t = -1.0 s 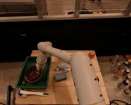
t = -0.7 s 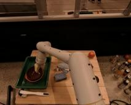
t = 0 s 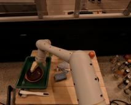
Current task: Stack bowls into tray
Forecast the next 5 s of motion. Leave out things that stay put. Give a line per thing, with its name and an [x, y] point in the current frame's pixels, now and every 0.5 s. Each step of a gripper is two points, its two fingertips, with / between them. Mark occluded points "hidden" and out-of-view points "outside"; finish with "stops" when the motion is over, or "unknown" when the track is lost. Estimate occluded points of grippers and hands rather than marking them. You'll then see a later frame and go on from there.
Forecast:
robot's right gripper: [43, 69]/[33, 74] [41, 66]/[30, 71] [39, 64]/[28, 69] stops

